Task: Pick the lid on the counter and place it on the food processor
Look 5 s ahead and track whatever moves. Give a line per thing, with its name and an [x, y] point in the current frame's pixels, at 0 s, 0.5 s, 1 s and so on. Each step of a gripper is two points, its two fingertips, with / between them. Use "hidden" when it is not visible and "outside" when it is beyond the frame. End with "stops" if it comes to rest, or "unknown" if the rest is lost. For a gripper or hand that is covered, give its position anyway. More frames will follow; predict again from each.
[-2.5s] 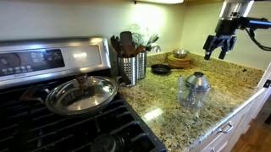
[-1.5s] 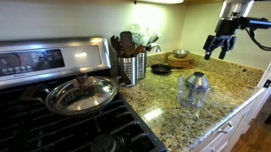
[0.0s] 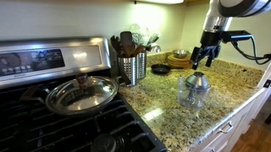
grey conical food processor lid: [198, 81] [198, 81] [198, 81] [198, 81] [198, 82] [198, 82] [198, 81] [199, 81] [201, 77] [205, 68] [207, 62]
gripper: [207, 67]/[195, 69] [208, 64]/[195, 67] [205, 67]/[194, 70] [206, 72]/[195, 75] [207, 75]/[196, 78] [205, 75]/[197, 77] [204, 74]/[197, 76] [204, 74]/[197, 76] [207, 70]/[200, 72] [212, 59]/[206, 61] [213, 53]/[208, 55]

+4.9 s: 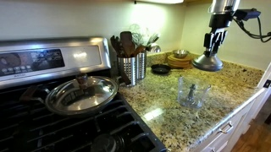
grey conical food processor lid: [207, 62] [204, 64] [202, 69] [201, 75] [195, 76] [193, 78] [193, 78] [193, 78] [196, 80] stops
gripper: [214, 54]/[208, 56] [210, 55]/[205, 58] [207, 60]/[203, 63] [205, 65]/[201, 69] [199, 66]/[195, 70] [198, 67]/[194, 71] [198, 67]/[195, 71] [199, 67]/[195, 72] [201, 68]/[198, 73] [203, 70]/[201, 75] [205, 67]/[201, 74]

